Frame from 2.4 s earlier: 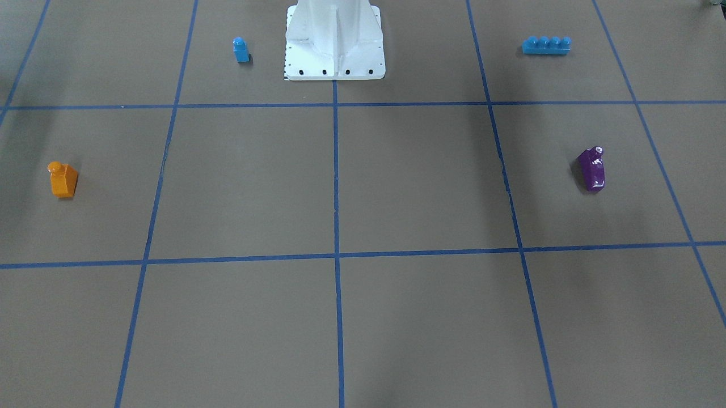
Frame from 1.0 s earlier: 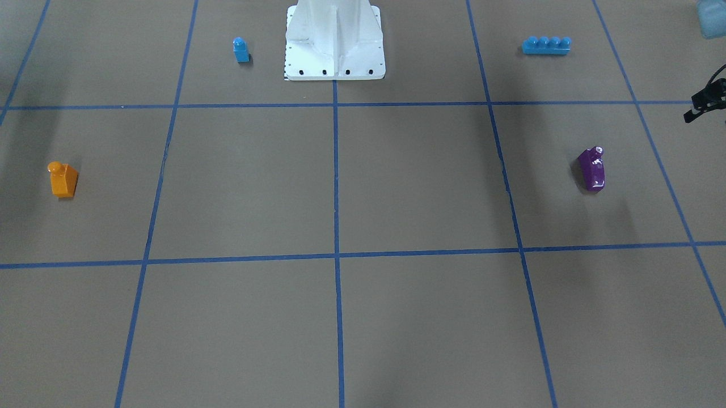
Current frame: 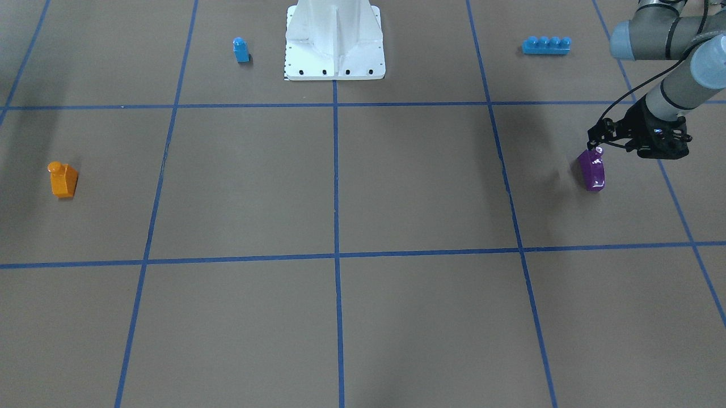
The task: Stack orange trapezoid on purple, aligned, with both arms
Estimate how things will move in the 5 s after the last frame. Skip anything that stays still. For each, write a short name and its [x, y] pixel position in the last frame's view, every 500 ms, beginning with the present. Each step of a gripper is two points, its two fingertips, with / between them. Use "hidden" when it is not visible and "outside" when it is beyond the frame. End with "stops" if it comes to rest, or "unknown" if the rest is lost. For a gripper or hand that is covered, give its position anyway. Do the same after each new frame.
purple trapezoid block: [591, 169] [591, 169] [540, 162] [484, 154] [396, 161] [339, 169] [336, 178] [336, 183] stops
robot's left gripper: [625, 149]/[589, 148] [598, 160]/[572, 160] [581, 156]/[568, 155] [489, 141]/[475, 141] [378, 138]/[364, 137] [346, 158]/[332, 158] [344, 166]/[330, 166] [342, 171]/[328, 171] [343, 172]/[329, 172] [348, 172]/[322, 172] [350, 165]/[309, 164]

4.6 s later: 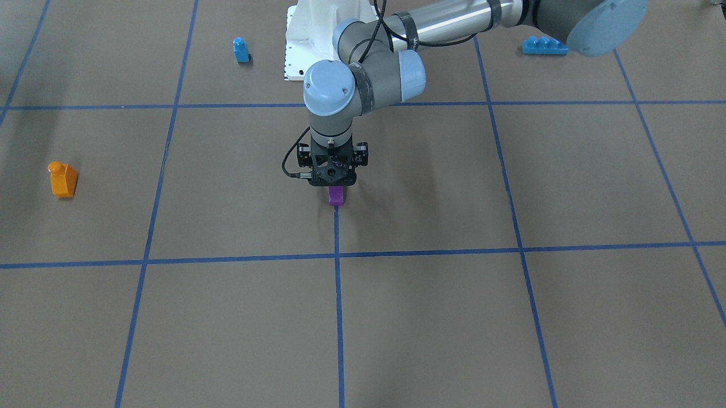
orange trapezoid block: [62, 180] [62, 180] [62, 180] [62, 180] [60, 181] [58, 181] [64, 181] [90, 181] [148, 176] [256, 162] [318, 155]
robot's left gripper: [351, 171]/[318, 171] [353, 161]/[311, 160] [365, 153]/[321, 153] [366, 152]/[321, 152] [366, 152]/[321, 152] [367, 152]/[322, 152] [367, 152]/[322, 152] [367, 151]/[323, 152] [411, 144]/[368, 142] [469, 144]/[427, 139] [491, 142]/[449, 136]
robot's right gripper: outside outside [5, 146]/outside [44, 155]/[2, 163] [77, 170]/[33, 176] [75, 175]/[34, 181] [73, 179]/[47, 182] [85, 176]/[70, 179] [160, 180]/[145, 183] [282, 161]/[266, 163] [331, 155]/[316, 157]

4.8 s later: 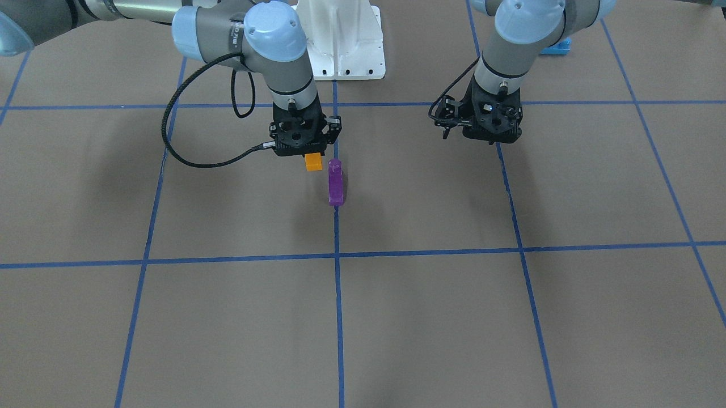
orange trapezoid block: [312, 154] [324, 157] [332, 159] [332, 161] stops
robot's left gripper: [487, 142]/[446, 137] [491, 142]/[449, 136] [491, 142]/[449, 136] [491, 142]/[449, 136] [490, 142]/[449, 136] [490, 142]/[448, 136] [489, 141]/[448, 136] [489, 141]/[447, 136] [488, 141]/[446, 135] [490, 140]/[448, 135] [541, 142]/[497, 135]
robot's right gripper: [320, 155]/[305, 157] [336, 158]/[321, 159] [342, 162]/[327, 163] [342, 163]/[327, 164] [340, 165]/[326, 166] [339, 166]/[325, 167] [339, 165]/[325, 167] [340, 166]/[326, 168] [343, 166]/[325, 169] [354, 159]/[314, 164] [285, 145]/[242, 151]

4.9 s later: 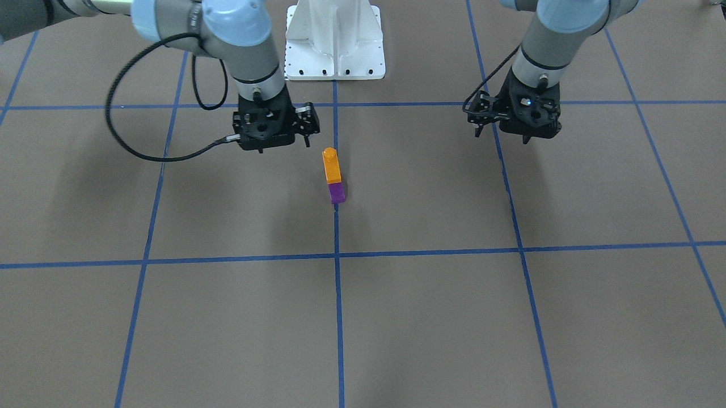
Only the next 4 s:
robot's left gripper: [523, 141]/[479, 135] [636, 143]/[588, 133] outside/[707, 136] outside outside outside outside stops
robot's right gripper: [308, 147]/[266, 153] [173, 148]/[126, 155] outside outside outside outside outside outside outside

